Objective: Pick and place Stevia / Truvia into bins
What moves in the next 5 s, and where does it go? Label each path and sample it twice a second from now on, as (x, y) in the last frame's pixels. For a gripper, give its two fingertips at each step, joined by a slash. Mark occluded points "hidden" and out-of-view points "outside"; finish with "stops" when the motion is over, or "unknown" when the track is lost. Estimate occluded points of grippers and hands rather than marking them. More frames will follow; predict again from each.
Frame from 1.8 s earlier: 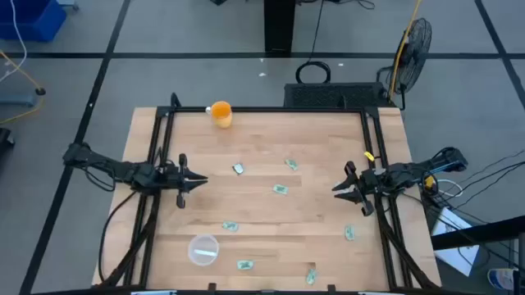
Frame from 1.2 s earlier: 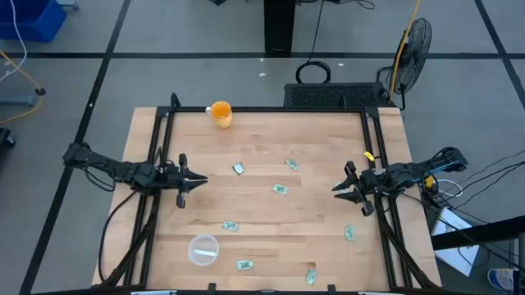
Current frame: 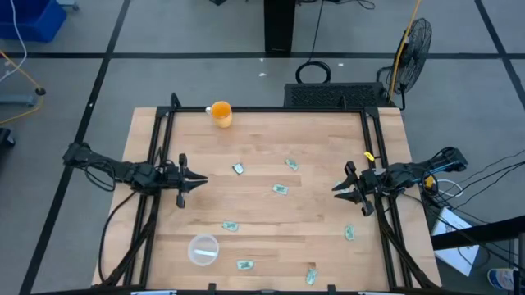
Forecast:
robot's left gripper: (208, 179)/(208, 181) (208, 179)/(208, 181) (208, 179)/(208, 181) (208, 179)/(208, 181) (208, 179)/(208, 181) (202, 169)/(202, 172) (195, 152)/(196, 155) (195, 150)/(197, 156) (195, 151)/(196, 160) (193, 150)/(195, 158) (190, 146)/(191, 154)
robot's right gripper: (334, 196)/(332, 191) (334, 196)/(332, 191) (334, 196)/(332, 191) (334, 196)/(332, 191) (334, 196)/(332, 191) (334, 196)/(332, 191) (334, 196)/(332, 191) (334, 196)/(332, 191) (336, 194)/(334, 189) (334, 185)/(333, 180) (325, 179)/(326, 173)

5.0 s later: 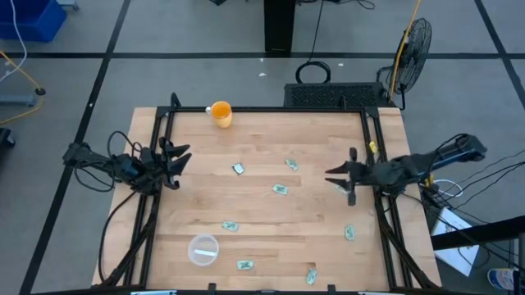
green sweetener packet: (342, 188) hidden hidden hidden hidden hidden (269, 199) (268, 199) stops
robot's left gripper: (190, 146)/(191, 154) (190, 147)/(192, 155) (191, 147)/(192, 155) (190, 147)/(192, 154) (196, 149)/(197, 157) (229, 163)/(231, 172) (260, 184)/(260, 193) (264, 194)/(263, 204) (265, 191)/(263, 201) (265, 196)/(265, 197) (265, 196)/(265, 197)
robot's right gripper: (325, 179)/(326, 173) (334, 189)/(336, 184) (337, 190)/(339, 186) (337, 188)/(337, 187) (298, 183)/(298, 183) (271, 195)/(271, 195) (270, 199)/(270, 199) (269, 199)/(269, 198) (267, 197)/(267, 197) stops

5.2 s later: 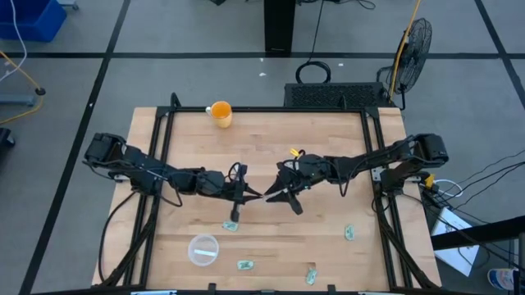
green sweetener packet: (263, 197) (231, 207) (210, 230) hidden hidden hidden (207, 252) stops
robot's left gripper: (263, 197)/(263, 198) (230, 209)/(230, 209) (200, 241)/(200, 241) (198, 244)/(198, 245) (200, 246)/(201, 250) (207, 253)/(207, 257) (225, 222)/(225, 227) (239, 175)/(239, 179) (236, 162)/(237, 166) (237, 161)/(238, 165) (240, 160)/(240, 162)
robot's right gripper: (266, 199)/(265, 194) (274, 204)/(272, 197) stops

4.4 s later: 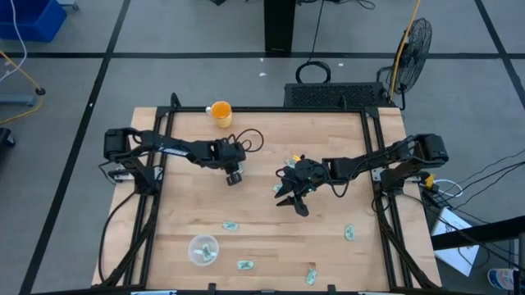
pale green-white sweetener packet: (238, 168) (239, 169) (240, 170) (240, 170) (240, 170) (240, 170) (239, 170) (239, 173) (231, 196) (206, 237) (205, 243)
robot's left gripper: (237, 161)/(238, 165) (239, 160)/(240, 163) (238, 161)/(239, 162) (237, 158)/(239, 165) (238, 160)/(240, 165) (237, 162)/(239, 167) (236, 164)/(237, 168) (237, 166)/(237, 166) (228, 192)/(228, 192) (203, 236)/(203, 236) (205, 243)/(205, 243)

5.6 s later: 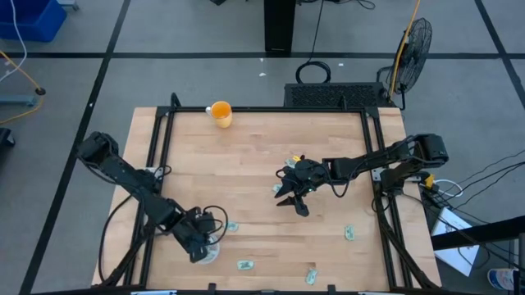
robot's left gripper: (209, 239)/(210, 243) (211, 236)/(211, 237) (217, 220)/(217, 221) (224, 209)/(224, 210) (230, 200)/(230, 202) (234, 202)/(234, 204) (247, 194)/(247, 196) (254, 196)/(254, 197) (257, 197)/(257, 199) (257, 197)/(257, 199) (257, 192)/(258, 194)
robot's right gripper: (276, 204)/(275, 198) (276, 205)/(275, 198) (277, 205)/(275, 198) (277, 205)/(275, 198) (276, 205)/(275, 198) (274, 204)/(272, 197) (273, 203)/(271, 197) (269, 201)/(267, 194) (288, 193)/(286, 185) (310, 191)/(310, 184) (308, 174)/(310, 167)

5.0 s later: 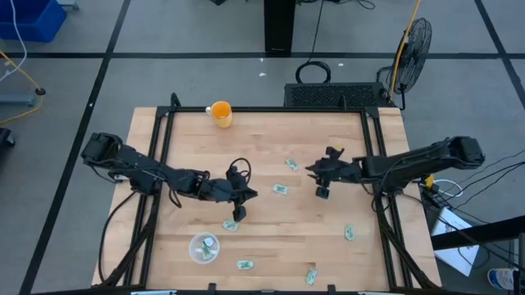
green sweetener packet: (291, 164) (291, 164) (294, 164) (292, 164) (291, 170) (279, 191) (273, 199) (273, 194) stops
robot's left gripper: (257, 192)/(258, 194) (258, 187)/(258, 188) (258, 187)/(258, 188) (258, 187)/(258, 188) (257, 187)/(258, 188) (260, 190)/(260, 192) (264, 189)/(263, 199) (272, 192)/(270, 200) stops
robot's right gripper: (308, 174)/(310, 167) (296, 165)/(298, 159) (294, 162)/(296, 156) (293, 163)/(295, 157) (293, 165)/(293, 165) (279, 192)/(279, 192) (273, 196)/(273, 196) (273, 193)/(273, 193) (274, 194)/(274, 194) (274, 194)/(274, 194) (273, 190)/(273, 190)

